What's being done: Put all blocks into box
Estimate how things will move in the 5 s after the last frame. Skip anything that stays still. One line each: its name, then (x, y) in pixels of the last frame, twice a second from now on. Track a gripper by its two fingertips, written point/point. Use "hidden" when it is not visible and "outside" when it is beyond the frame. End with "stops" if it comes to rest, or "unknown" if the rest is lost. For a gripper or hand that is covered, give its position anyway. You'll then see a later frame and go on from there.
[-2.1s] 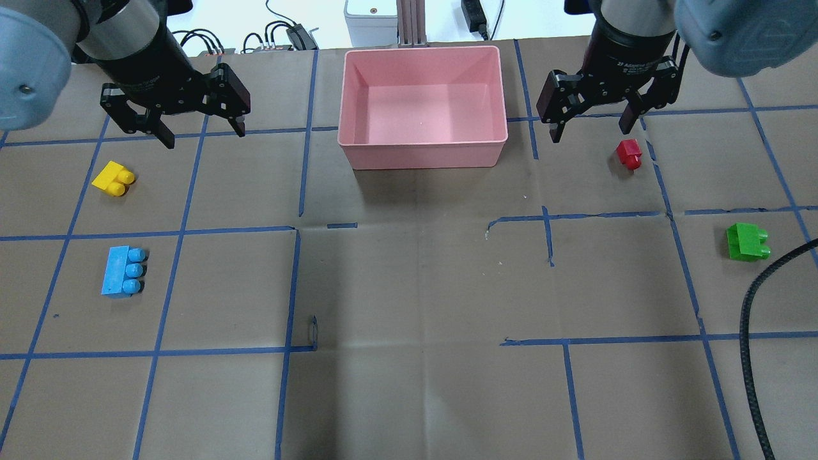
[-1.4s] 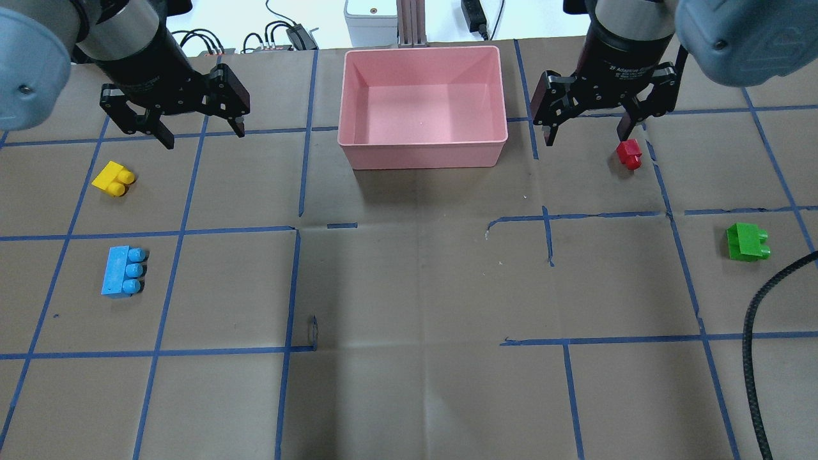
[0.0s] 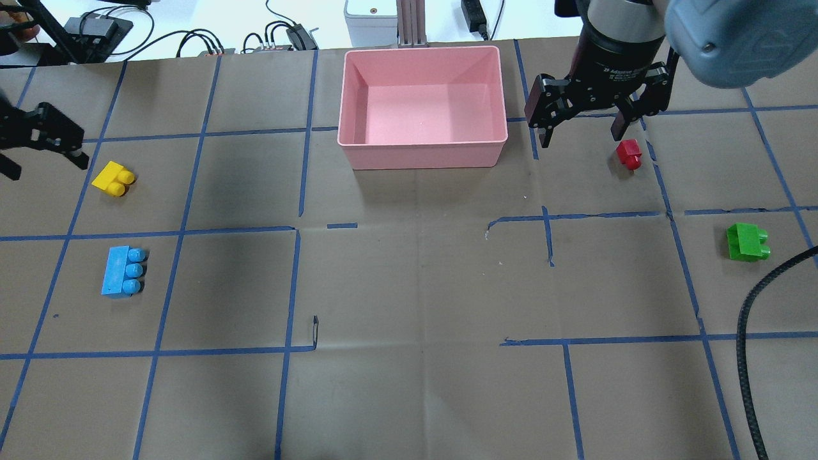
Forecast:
blue block: (124, 271) (124, 271) (124, 271) (124, 271) (124, 271) (123, 272) (121, 274) (117, 272) (67, 232) (79, 159) (197, 102)
green block: (748, 241) (748, 241) (748, 241) (748, 241) (748, 241) (748, 241) (748, 241) (748, 242) (749, 242) (751, 244) (764, 232)
robot's left gripper: (23, 178)/(85, 168) outside/(30, 221) (24, 259)/(76, 247) (76, 245)/(123, 235) (101, 250)/(145, 241) (107, 263)/(150, 256) (109, 268)/(148, 262) (115, 267)/(143, 263) (77, 236)/(107, 232) (55, 158)/(88, 154) (187, 82)/(221, 76)
robot's right gripper: (546, 145)/(611, 138) (596, 147)/(659, 134) (700, 151)/(762, 139) (716, 189)/(773, 185) (723, 205)/(776, 205) (728, 225)/(779, 225) (727, 236)/(777, 237) (732, 244)/(781, 246) (734, 242)/(782, 244) (737, 243)/(771, 244) (743, 236)/(776, 237)

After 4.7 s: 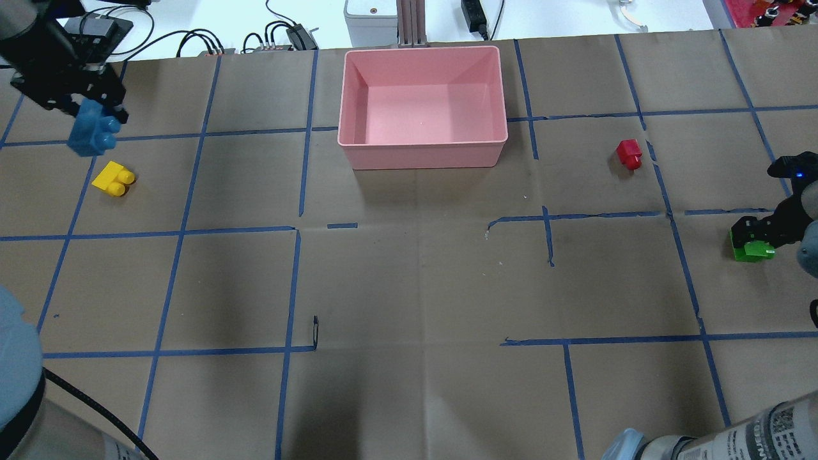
blue block: (93, 128) (254, 88) (351, 84) (381, 109) (384, 123) stops
green block: (753, 244) (769, 225) (789, 184) (777, 118) (693, 69) (567, 43) (488, 44) (464, 75) (441, 105) stops
robot's left gripper: (91, 125)/(124, 121) (248, 73)/(281, 67) (350, 81)/(381, 74) (366, 92)/(394, 86) (349, 76)/(393, 67) (251, 54)/(302, 42) (143, 73)/(197, 68) (62, 99)/(110, 100) (35, 124)/(73, 134) (57, 145)/(88, 157) (87, 165)/(116, 176)
robot's right gripper: (737, 243)/(770, 244) (750, 227)/(783, 228) (774, 186)/(810, 185) (769, 117)/(808, 109) (673, 63)/(709, 47) (542, 50)/(572, 34) (452, 32)/(477, 14) (433, 43)/(457, 25) (431, 50)/(468, 23) (476, 54)/(516, 28) (561, 75)/(610, 63)

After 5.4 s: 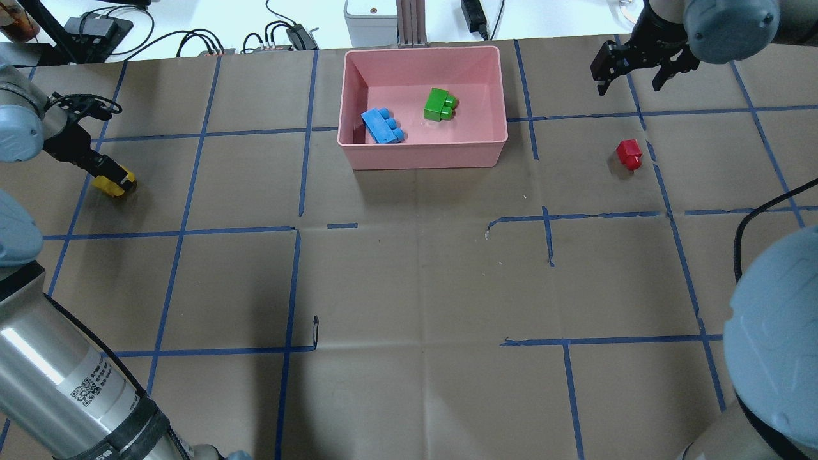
yellow block: (114, 179) (110, 176) (91, 151) (102, 104) (200, 69) (319, 66) (374, 84) (373, 94) stops
red block: (629, 155) (629, 155) (629, 155) (629, 155) (630, 155) (634, 155) (645, 146) (667, 111) (610, 70) (522, 30) (474, 34)
robot's left gripper: (101, 177)/(128, 188) (107, 183)/(127, 191) (86, 162)/(105, 171) (83, 109)/(107, 117) (189, 70)/(219, 68) (318, 74)/(347, 63) (364, 90)/(390, 79) (350, 85)/(390, 71) (291, 78)/(341, 68) (220, 124)/(279, 118) (197, 152)/(260, 147)
robot's right gripper: (602, 92)/(653, 89) (615, 114)/(662, 115) (612, 138)/(657, 139) (614, 158)/(657, 157) (616, 160)/(654, 159) (624, 162)/(643, 161) (631, 153)/(648, 152) (656, 122)/(675, 120) (613, 75)/(632, 69) (511, 36)/(527, 26) (462, 41)/(477, 30)

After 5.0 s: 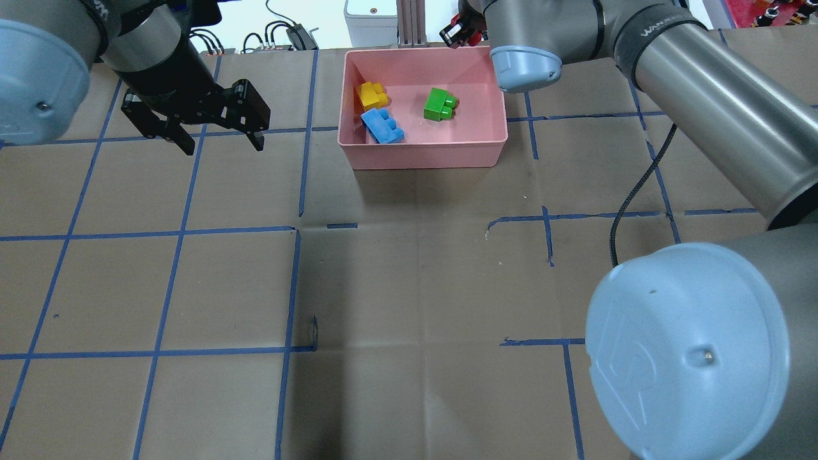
red block: (472, 34) (466, 71) (463, 98) stops
robot's left gripper: (196, 152)/(259, 147) (175, 148)/(238, 141) (177, 152)/(240, 145) stops
robot's right gripper: (461, 41)/(476, 30) (452, 39)/(480, 18) (455, 33)/(496, 2) (482, 64)/(531, 38) (527, 103)/(592, 88) (564, 145)/(635, 134) (563, 148)/(634, 137) (562, 143)/(634, 132) (562, 142)/(634, 131) (561, 141)/(633, 131) (542, 144)/(612, 137)

